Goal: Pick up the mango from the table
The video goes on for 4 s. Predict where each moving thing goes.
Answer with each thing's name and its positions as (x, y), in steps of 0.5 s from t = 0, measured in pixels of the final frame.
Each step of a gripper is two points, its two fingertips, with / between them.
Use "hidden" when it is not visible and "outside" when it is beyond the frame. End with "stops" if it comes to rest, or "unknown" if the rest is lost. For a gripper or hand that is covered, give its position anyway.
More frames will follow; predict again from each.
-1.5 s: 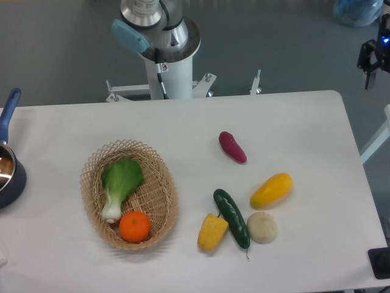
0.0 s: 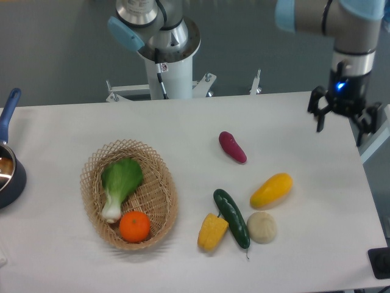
yellow mango: (271, 190) (271, 190) (271, 190) (271, 190) (271, 190) (271, 190) (272, 191) (279, 191) (287, 201)
gripper: (361, 138)/(325, 127) (335, 171)/(302, 158) (325, 184)/(300, 165) (311, 187)/(288, 167) (300, 187)/(277, 167) (292, 193)/(268, 174) (287, 190)/(277, 183) (295, 186)/(289, 181) (301, 203)/(291, 200)

